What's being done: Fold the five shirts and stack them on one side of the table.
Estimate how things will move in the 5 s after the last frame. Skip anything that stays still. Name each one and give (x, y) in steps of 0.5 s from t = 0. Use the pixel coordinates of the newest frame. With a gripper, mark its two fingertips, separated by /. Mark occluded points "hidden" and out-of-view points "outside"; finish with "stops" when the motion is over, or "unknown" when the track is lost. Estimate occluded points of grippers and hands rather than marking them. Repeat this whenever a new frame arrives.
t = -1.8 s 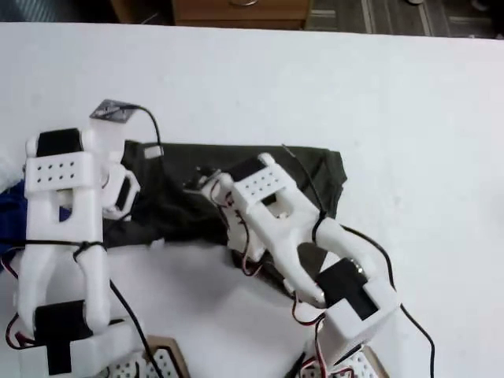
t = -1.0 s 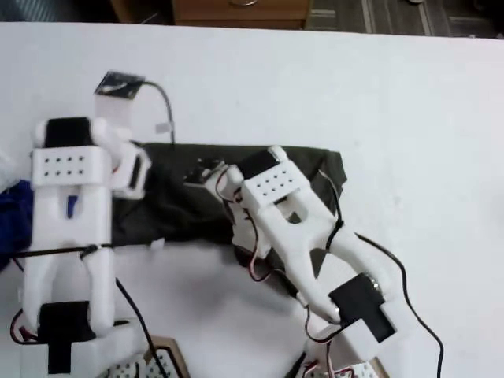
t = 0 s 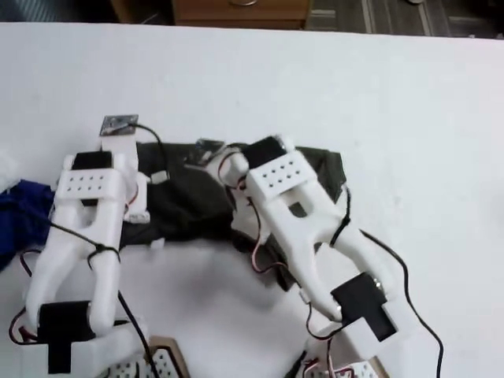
dark olive shirt: (225, 202) (224, 200) (222, 197) (221, 195) (221, 195) (221, 195) (221, 195) (221, 195) (221, 195) (219, 193) (216, 190)
left gripper: (142, 205)/(150, 206) (145, 213)/(153, 214) (148, 221)/(156, 223) stops
right gripper: (239, 246)/(246, 243) (245, 239)/(251, 235) (243, 216)/(250, 212) (252, 208)/(258, 204) (261, 211)/(268, 205) (270, 222)/(280, 213) (273, 238)/(286, 226) (273, 236)/(279, 231) (272, 235)/(277, 230) (280, 209)/(286, 205) (274, 197)/(280, 192)

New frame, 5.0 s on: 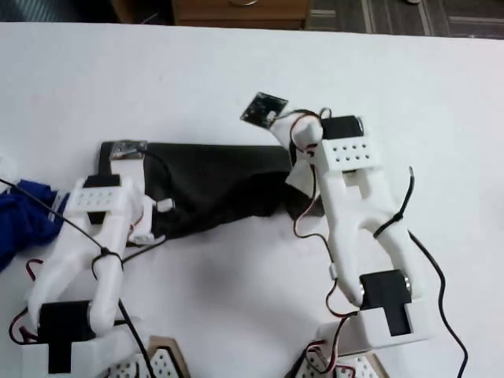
right gripper: (274, 197)/(280, 192) (263, 192)/(269, 187) (253, 192)/(258, 187) (243, 198)/(248, 193) (233, 205)/(238, 200) (225, 200)/(230, 195) (216, 193)/(222, 188) (208, 186)/(213, 181) (253, 170)/(259, 165) (283, 174)/(288, 169) (308, 185)/(313, 180)

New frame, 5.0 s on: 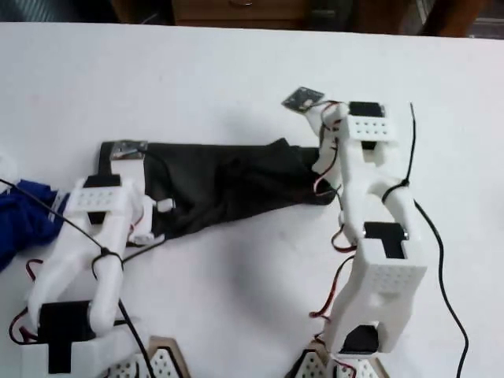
left gripper: (148, 221)/(156, 223) (135, 220)/(143, 221) (117, 215)/(125, 214) (110, 213)/(118, 213) stops
right gripper: (308, 185)/(313, 180) (249, 179)/(254, 174) (201, 200)/(206, 195) (200, 213)/(206, 209) (192, 199)/(198, 195) (197, 207)/(203, 202) (203, 221)/(209, 216) (209, 222)/(215, 217) (222, 203)/(228, 198) (235, 184)/(241, 180) (217, 192)/(222, 187)

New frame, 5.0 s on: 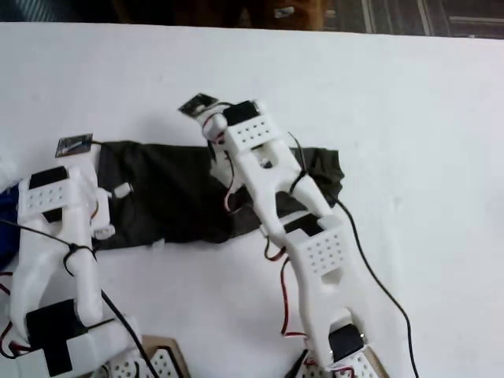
left gripper: (109, 213)/(117, 213) (109, 213)/(117, 213) (109, 213)/(117, 213) (109, 213)/(117, 213) (109, 213)/(117, 213) (109, 213)/(117, 213) (109, 213)/(117, 213) (107, 215)/(115, 214) (100, 225)/(106, 221) (99, 232)/(102, 223) (107, 233)/(107, 209)
right gripper: (217, 192)/(222, 187) (216, 192)/(221, 187) (240, 184)/(245, 179) (264, 176)/(269, 171) (299, 182)/(304, 177) (279, 188)/(285, 183) (242, 196)/(248, 191) (221, 197)/(227, 192) (263, 167)/(269, 162) (299, 159)/(305, 154) (310, 175)/(315, 170)

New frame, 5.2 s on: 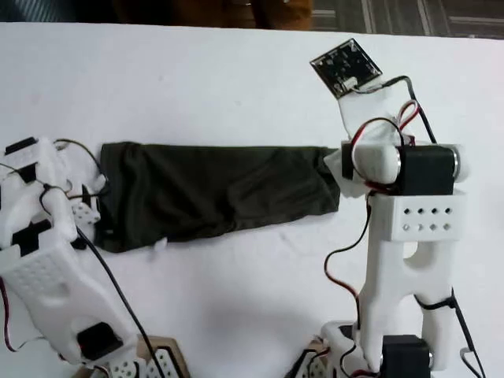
dark olive shirt: (213, 191) (213, 191) (209, 191) (205, 191) (222, 188) (245, 185) (268, 182) (274, 180) (276, 186) stops
left gripper: (109, 232)/(109, 200) (104, 214)/(116, 191) (104, 200)/(114, 184) (105, 185)/(111, 178) (165, 181)/(171, 178) (241, 179)/(246, 180) (317, 178)/(321, 182) (328, 185)/(333, 189) (309, 169)/(332, 166) (200, 161)/(217, 146) (201, 166)/(217, 154)
right gripper: (310, 179)/(315, 174) (309, 179)/(314, 174) (310, 181)/(315, 176) (311, 182)/(316, 178) (348, 195)/(353, 190) (394, 210)/(399, 205) (440, 224)/(445, 220) (447, 228)/(452, 224) (446, 228)/(451, 224) (365, 200)/(370, 196) (343, 203)/(348, 199)

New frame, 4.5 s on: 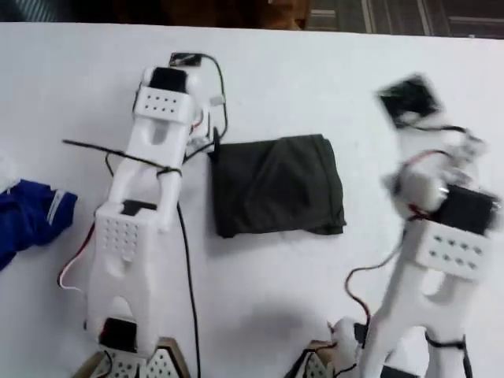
left gripper: (200, 161)/(217, 146) (201, 166)/(217, 154) (201, 172)/(217, 161) (202, 176)/(217, 167) stops
right gripper: (365, 200)/(370, 196) (343, 203)/(348, 199) (321, 206)/(326, 202) (302, 202)/(307, 197) (293, 176)/(299, 172) (290, 182)/(296, 178) (311, 175)/(316, 171) (310, 145)/(315, 141) (303, 152)/(308, 148) (315, 153)/(321, 149) (292, 153)/(298, 149)

